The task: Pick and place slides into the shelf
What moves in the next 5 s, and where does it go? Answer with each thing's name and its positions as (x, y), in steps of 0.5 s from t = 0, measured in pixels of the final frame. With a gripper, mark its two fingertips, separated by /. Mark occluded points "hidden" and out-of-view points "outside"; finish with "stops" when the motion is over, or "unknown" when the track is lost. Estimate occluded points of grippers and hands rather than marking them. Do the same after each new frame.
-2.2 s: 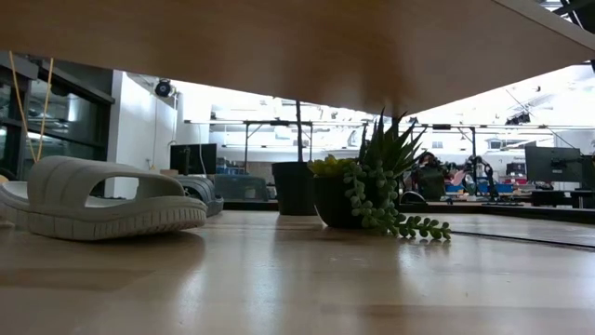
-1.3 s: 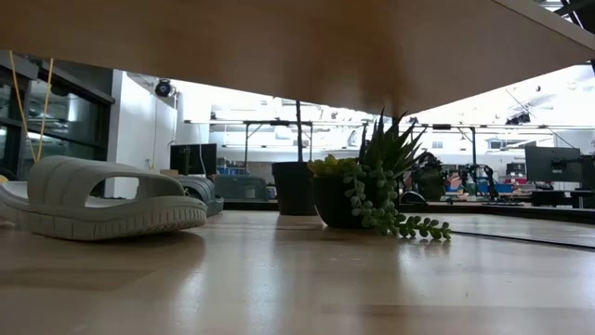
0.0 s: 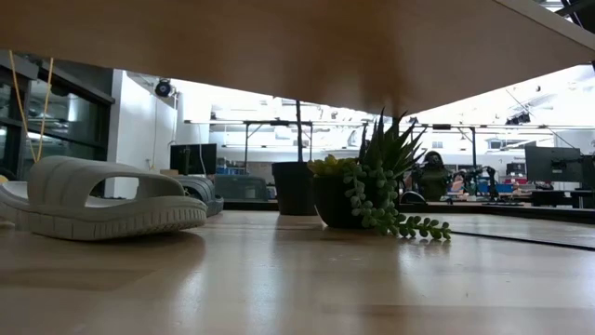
black robot gripper: outside outside outside outside (105, 89)/(116, 90) (107, 109)/(118, 110) (110, 130)/(121, 131) (107, 153)/(118, 154) (98, 176)/(110, 176) (90, 198)/(101, 198) (90, 199)/(101, 199)

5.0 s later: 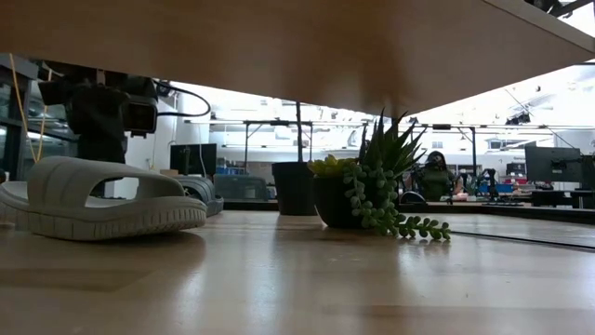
black robot gripper: (90, 199)/(101, 199) (87, 199)/(99, 199) (86, 199)/(99, 199) (90, 200)/(102, 200) (93, 202)/(106, 202) (96, 203)/(110, 203) (102, 203)/(116, 203) (103, 203)/(117, 203) (104, 201)/(122, 201) (94, 200)/(112, 200) (84, 199)/(101, 199)

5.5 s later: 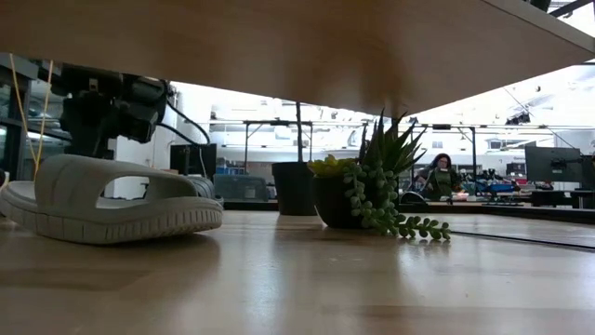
black robot gripper: (74, 197)/(91, 197) (69, 195)/(89, 196) (64, 193)/(87, 195) (61, 191)/(88, 195) (60, 191)/(89, 195) (61, 191)/(90, 196) (62, 191)/(91, 196) (65, 191)/(95, 199) (73, 191)/(101, 200) (83, 192)/(104, 202) (90, 195)/(105, 203)

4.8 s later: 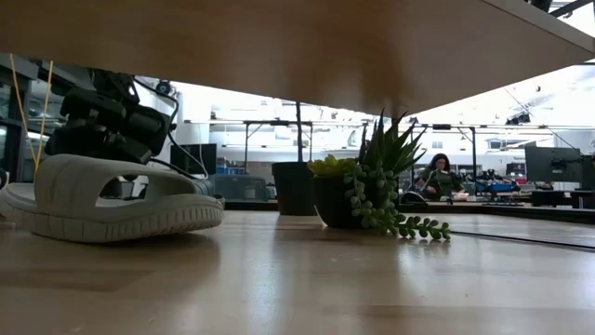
white slide sandal: (112, 202) (109, 198) (103, 198) (124, 197) (146, 196) stops
gray slide sandal: (178, 198) (178, 198) (178, 198) (186, 198) (197, 198) stops
black robot gripper: (87, 194)/(105, 203) (93, 196)/(105, 204) (89, 196)/(101, 204) (90, 185)/(101, 194) (96, 173)/(105, 183) (97, 173)/(108, 184) (91, 177)/(109, 190) (79, 173)/(110, 191) (84, 173)/(117, 189) (92, 171)/(119, 182) (112, 165)/(136, 176)

